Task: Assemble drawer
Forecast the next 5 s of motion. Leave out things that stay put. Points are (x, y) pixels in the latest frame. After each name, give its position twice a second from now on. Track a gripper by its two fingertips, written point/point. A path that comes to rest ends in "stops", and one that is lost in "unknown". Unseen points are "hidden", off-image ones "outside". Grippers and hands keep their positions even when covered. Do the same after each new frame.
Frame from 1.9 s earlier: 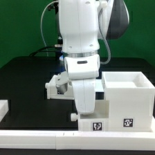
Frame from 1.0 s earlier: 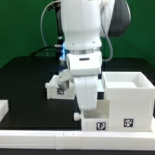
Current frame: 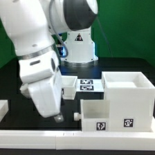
white drawer housing: (128, 102) (127, 100) (126, 99) stops
white drawer with knob: (99, 116) (105, 114) (110, 112) (113, 112) (117, 112) (119, 112) stops
gripper: (61, 119)/(61, 106) (79, 122)/(78, 109) (89, 121)/(87, 109) (86, 122)/(85, 109) (99, 118)/(98, 106) (94, 116)/(93, 104) (87, 113)/(89, 101) (79, 107)/(82, 96) (68, 93)/(72, 84) (62, 82)/(66, 75) (58, 81)/(64, 73)

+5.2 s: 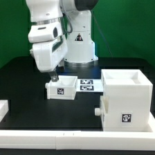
white drawer with knob: (62, 87) (62, 87) (62, 87) (62, 87) (62, 87) (62, 87) (61, 87) (59, 83) (80, 82) (77, 85) (78, 91)
gripper: (56, 80)/(61, 73) (55, 78)/(58, 71) (55, 76)/(58, 69) (60, 82)/(63, 74) (62, 88)/(65, 80) (63, 85)/(64, 83) (62, 82)/(62, 82) (61, 79)/(61, 78) (76, 75)/(76, 74) (75, 77)/(75, 76) (76, 82)/(76, 82)

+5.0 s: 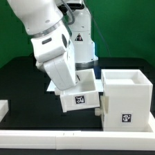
white drawer with knob: (78, 91) (66, 92) (60, 94) (55, 96) (51, 99) (49, 101) (55, 101) (66, 99) (77, 96) (84, 96) (85, 96)
gripper: (76, 82)/(76, 82) (69, 85)/(69, 84) (59, 88)/(59, 87) (56, 91)/(57, 91) (54, 93)/(54, 93) (53, 95)/(53, 94) (57, 95)/(58, 94) (70, 93)/(70, 92) (73, 92)/(73, 92) (78, 93)/(78, 92) (85, 91)/(85, 90)

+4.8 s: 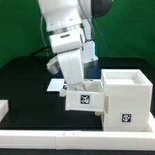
white drawer with knob: (84, 95) (85, 96) (80, 98) (72, 100) (64, 102) (73, 98) (80, 95) (73, 94) (68, 95) (72, 96) (81, 96)
gripper: (82, 92)/(82, 91) (86, 91)/(86, 90) (80, 94)/(80, 93) (72, 94)/(72, 93) (64, 97)/(64, 97) (72, 92)/(72, 91) (78, 88)/(78, 88) (75, 89)/(75, 88) (65, 89)/(65, 89) (72, 88)/(72, 87) (78, 89)/(77, 89)

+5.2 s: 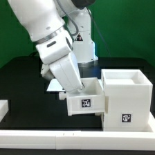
white drawer with knob: (85, 96) (88, 97) (85, 99) (73, 102) (62, 105) (53, 108) (43, 112) stops
gripper: (81, 90)/(81, 89) (87, 90)/(87, 89) (92, 91)/(92, 90) (85, 94)/(85, 93) (53, 101)/(53, 101) (50, 105)/(51, 102) (41, 109)/(48, 99) (41, 111)/(49, 99) (43, 109)/(54, 99) (53, 109)/(64, 99) (40, 109)/(52, 100)

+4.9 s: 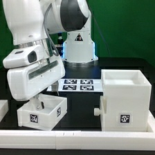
white drawer with knob: (42, 112) (42, 112) (55, 108) (69, 104) (78, 101) (80, 99) (82, 98) (84, 97) (87, 97) (88, 98) (87, 97)
gripper: (41, 109)/(53, 99) (40, 110)/(50, 102) (45, 106)/(46, 106) (57, 102)/(57, 102) (73, 96)/(73, 95) (72, 94)/(72, 93) (77, 91)/(77, 91) (76, 89)/(76, 88) (82, 89)/(82, 88) (81, 91)/(81, 90) (79, 91)/(79, 90)

